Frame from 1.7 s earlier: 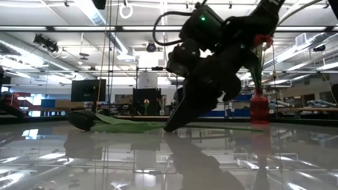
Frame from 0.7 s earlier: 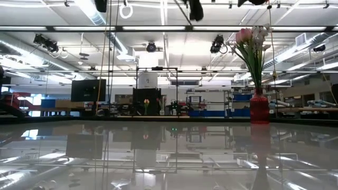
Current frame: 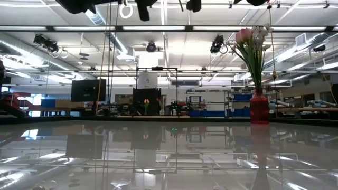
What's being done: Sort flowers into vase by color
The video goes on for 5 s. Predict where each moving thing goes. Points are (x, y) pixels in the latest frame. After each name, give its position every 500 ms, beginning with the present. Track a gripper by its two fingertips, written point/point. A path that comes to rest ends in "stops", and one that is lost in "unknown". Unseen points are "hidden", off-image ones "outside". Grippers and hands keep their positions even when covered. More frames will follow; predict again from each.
robot's left gripper: outside outside (176, 1)/(176, 1) outside outside outside outside stops

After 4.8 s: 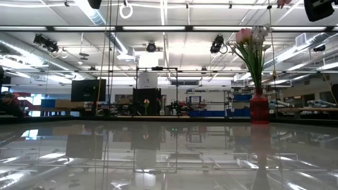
robot's left gripper: outside outside outside outside outside outside outside outside outside outside (131, 2)/outside
robot's right gripper: outside outside outside outside outside outside outside outside outside (279, 8)/(279, 8) (272, 21)/(272, 21)

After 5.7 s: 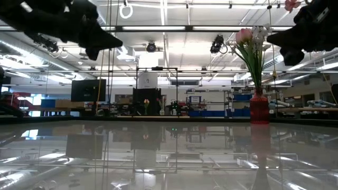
robot's left gripper: (124, 43)/(124, 43) (109, 44)/(109, 44) (102, 46)/(102, 46) (90, 54)/(90, 54) (93, 57)/(93, 57) stops
robot's right gripper: (267, 40)/(267, 40) (264, 53)/(264, 53) (262, 57)/(262, 57) (263, 55)/(263, 55) stops

